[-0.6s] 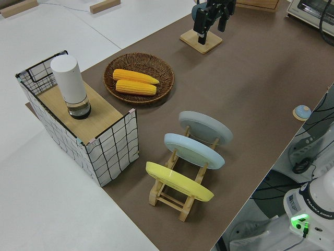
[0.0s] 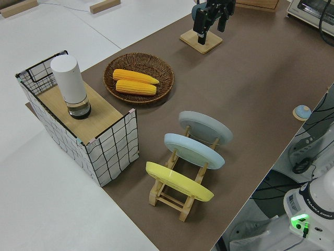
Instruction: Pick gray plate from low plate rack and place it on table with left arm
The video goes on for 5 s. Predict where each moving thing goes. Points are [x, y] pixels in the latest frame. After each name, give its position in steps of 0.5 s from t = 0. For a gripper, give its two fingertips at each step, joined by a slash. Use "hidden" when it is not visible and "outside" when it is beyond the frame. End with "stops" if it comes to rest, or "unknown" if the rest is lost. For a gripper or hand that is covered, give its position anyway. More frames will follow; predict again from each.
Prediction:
gray plate: [206, 128] [206, 128] [206, 128] [206, 128] [206, 128] [206, 128] [206, 128] [206, 128] [206, 128] [206, 128] [209, 118]
black robot gripper: [201, 43]/[221, 31] [206, 49]/[225, 35] [210, 54]/[229, 40] [214, 60]/[232, 45] [217, 69]/[236, 54] [214, 83]/[231, 67] [208, 99]/[223, 83] [202, 115]/[215, 99] [203, 122]/[212, 110] [203, 130]/[209, 121] [208, 119]/[212, 113]

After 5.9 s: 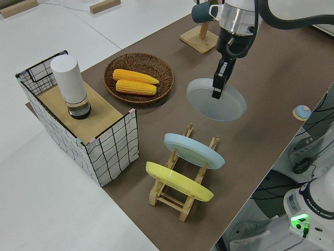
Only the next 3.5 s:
gray plate: [217, 99] [228, 81] [232, 83] [234, 90] [236, 96] [235, 100] [234, 103] [233, 106]
black robot gripper: [216, 98]/[218, 95] [224, 83]/[226, 80] [227, 85]/[229, 83] [228, 92]/[230, 89] [229, 98]/[232, 96] [224, 95]/[230, 88] [217, 90]/[228, 78] [211, 85]/[226, 68]

